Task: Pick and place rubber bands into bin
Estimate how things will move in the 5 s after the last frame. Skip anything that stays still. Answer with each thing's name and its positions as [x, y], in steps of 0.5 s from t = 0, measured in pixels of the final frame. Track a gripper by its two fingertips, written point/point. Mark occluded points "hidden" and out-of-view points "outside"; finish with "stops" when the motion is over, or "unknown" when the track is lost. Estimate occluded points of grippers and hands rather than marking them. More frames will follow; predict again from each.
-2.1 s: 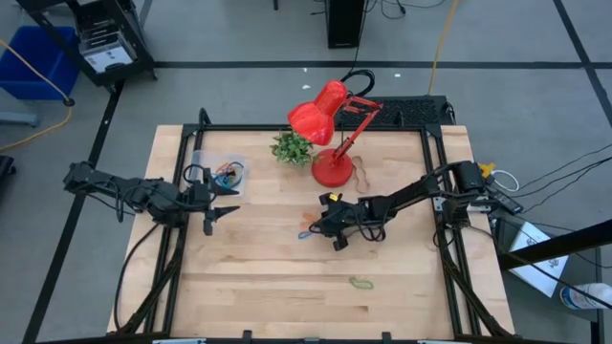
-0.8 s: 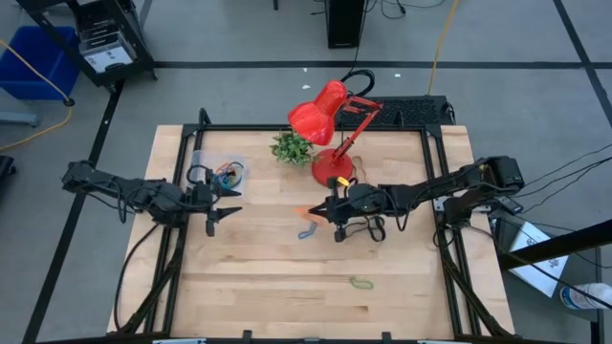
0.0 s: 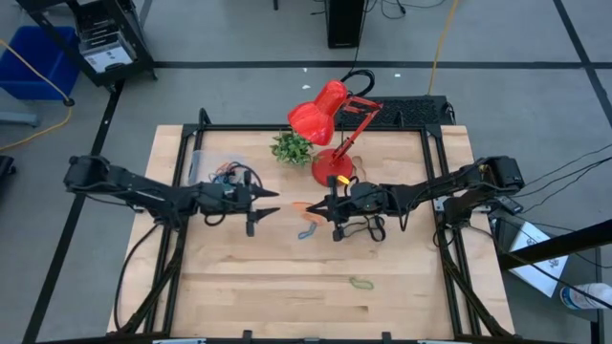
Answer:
light orange rubber band: [302, 205] [302, 205] [302, 205] [302, 206] [303, 208] [303, 209] [303, 210] [298, 207] [262, 179] hidden hidden
robot's left gripper: [279, 195]/[280, 209] [291, 201]/[291, 214] [306, 203]/[306, 216] [308, 202]/[308, 215] [308, 206]/[308, 207] [308, 206]/[308, 207] [307, 206]/[307, 207] [305, 205]/[305, 205] [263, 165]/[263, 165] [228, 157]/[228, 158] [216, 167]/[216, 167]
robot's right gripper: [305, 208]/[305, 208] [305, 207]/[305, 207] [305, 208]/[305, 208] [306, 209]/[306, 209] [306, 208]/[306, 208] [306, 208]/[306, 208] [306, 209]/[306, 208] [309, 208]/[309, 198] [314, 205]/[315, 194] stops

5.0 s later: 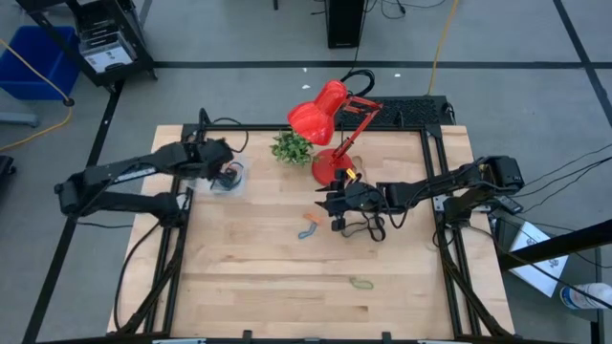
orange rubber band: [313, 219] [313, 219] [313, 219] [313, 219] [313, 219] [313, 219] [313, 219] [313, 219] [313, 219] [315, 213] [321, 199]
robot's left gripper: [216, 167]/[216, 167] [223, 174]/[224, 175] [224, 174]/[225, 175] [218, 173]/[225, 178] [216, 168]/[225, 174] [262, 183]/[262, 194] [264, 197]/[262, 208] [264, 197]/[262, 208] [264, 197]/[262, 208] [264, 197]/[262, 208] [264, 191]/[264, 202]
robot's right gripper: [314, 200]/[314, 189] [314, 200]/[315, 190] [314, 200]/[315, 190] [314, 200]/[315, 190] [314, 200]/[315, 190] [314, 200]/[315, 190] [318, 206]/[319, 196] [318, 223]/[317, 213] [318, 223]/[318, 217] [318, 221]/[318, 220] [321, 197]/[321, 197]

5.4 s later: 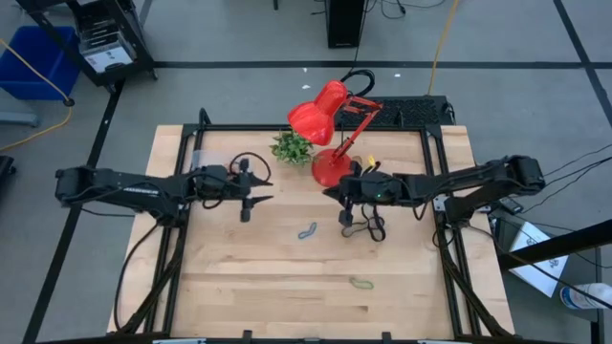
orange rubber band: [325, 188] [318, 195] [317, 195] [317, 195] [317, 195] [317, 195] [304, 189] [285, 181] hidden hidden hidden
robot's left gripper: [273, 186]/[273, 197] [292, 191]/[292, 203] [311, 190]/[312, 202] [312, 194]/[312, 202] [311, 197]/[311, 198] [311, 198]/[311, 199] [308, 196]/[308, 196] [272, 167]/[272, 168] [231, 162]/[231, 162] [230, 172]/[231, 172] [229, 177]/[230, 177]
robot's right gripper: [323, 190]/[323, 190] [316, 196]/[316, 196] [314, 196]/[314, 196] [313, 196]/[313, 196] [313, 196]/[313, 195] [313, 197]/[313, 194] [314, 202]/[315, 190] [319, 202]/[320, 190] stops

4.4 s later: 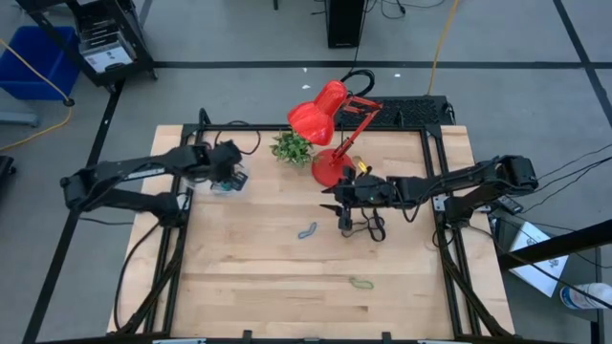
robot's left gripper: [230, 171]/[230, 171] [229, 177]/[230, 177] [228, 176]/[231, 178] [227, 177]/[230, 179] [232, 164]/[235, 166] [258, 168]/[260, 171] [261, 203]/[261, 208] stops
robot's right gripper: [320, 202]/[321, 191] [319, 203]/[321, 191] [319, 202]/[321, 191] [319, 202]/[321, 191] [319, 202]/[321, 191] [319, 202]/[321, 191] [320, 210]/[320, 198] [315, 218]/[313, 207] [311, 228]/[309, 220] stops

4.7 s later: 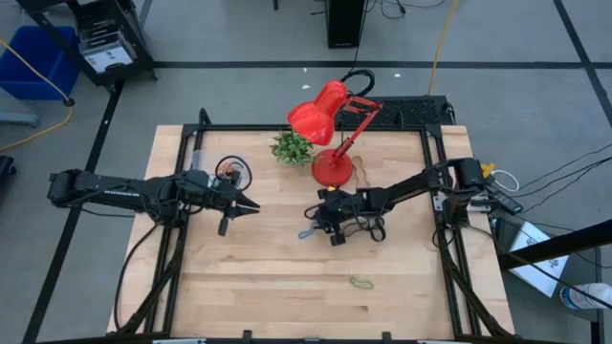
blue rubber band: [307, 230] [307, 221] [307, 213] [307, 202] [308, 194] [307, 195] [308, 196] [308, 198] [309, 198] [299, 192] [275, 179]
robot's left gripper: [260, 208]/[259, 212] [260, 208]/[259, 212] [260, 207]/[259, 211] [260, 204]/[260, 208] [265, 200]/[265, 204] [281, 200]/[280, 208] [300, 189]/[301, 203] [308, 190]/[309, 203] [308, 194]/[308, 195] [308, 194]/[308, 194] [302, 188]/[302, 189]
robot's right gripper: [309, 227]/[307, 219] [308, 226]/[307, 223] [308, 221]/[308, 221] [313, 190]/[313, 190] [312, 190]/[312, 190] [312, 191]/[312, 191] [312, 192]/[312, 192] [312, 194]/[312, 194] [312, 194]/[312, 194] [311, 192]/[311, 190] [311, 199]/[312, 186]

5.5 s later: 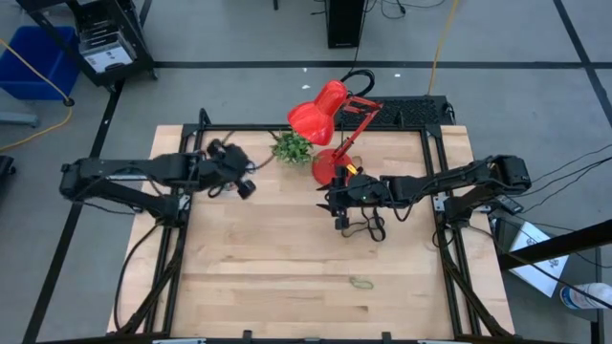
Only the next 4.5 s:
robot's left gripper: [250, 162]/[250, 162] [224, 163]/[224, 163] [223, 175]/[224, 176] [222, 176]/[224, 177] [222, 176]/[224, 177] [219, 175]/[226, 178] [221, 169]/[229, 174] [253, 168]/[258, 176] [273, 183]/[275, 193] [273, 184]/[275, 194]
robot's right gripper: [315, 201]/[316, 188] [315, 201]/[315, 188] [315, 201]/[315, 188] [315, 201]/[315, 188] [315, 201]/[316, 188] [315, 201]/[316, 188] [316, 201]/[316, 188] [330, 207]/[329, 196] [347, 196]/[349, 185] [352, 186]/[356, 177]

